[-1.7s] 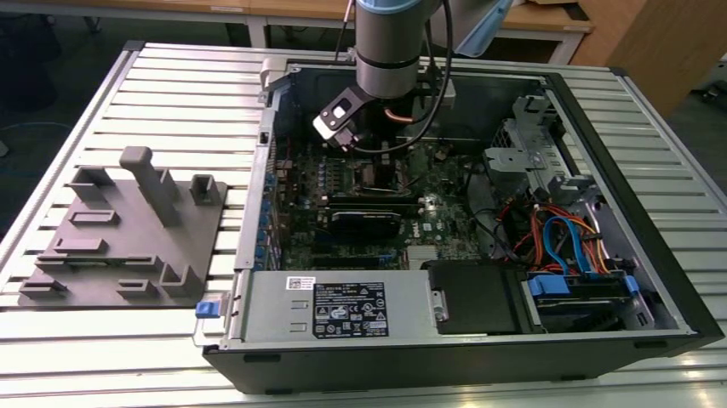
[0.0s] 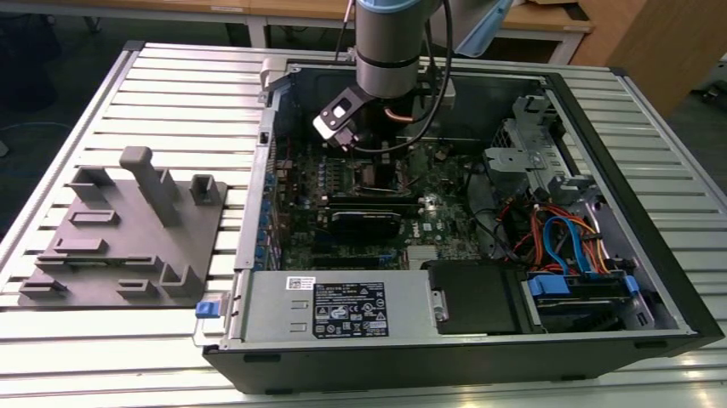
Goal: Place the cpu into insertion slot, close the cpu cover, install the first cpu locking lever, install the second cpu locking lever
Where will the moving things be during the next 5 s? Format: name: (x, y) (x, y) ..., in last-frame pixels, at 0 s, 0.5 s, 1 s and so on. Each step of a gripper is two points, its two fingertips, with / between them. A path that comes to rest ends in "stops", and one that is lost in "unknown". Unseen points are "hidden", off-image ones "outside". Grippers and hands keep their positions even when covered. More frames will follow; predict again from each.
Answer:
gripper: (380, 195)/(378, 171) (380, 192)/(379, 169) (380, 192)/(379, 168) (380, 189)/(379, 169) (380, 185)/(379, 171) (380, 179)/(380, 173) stops

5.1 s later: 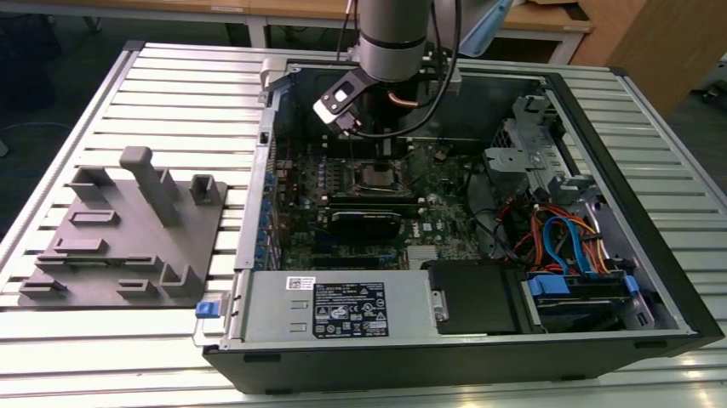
gripper: (379, 175)/(379, 175) (380, 171)/(380, 171) (379, 169)/(379, 169) (379, 168)/(379, 168) (379, 165)/(379, 165) (379, 165)/(379, 165) (380, 161)/(380, 161) (380, 156)/(380, 156) stops

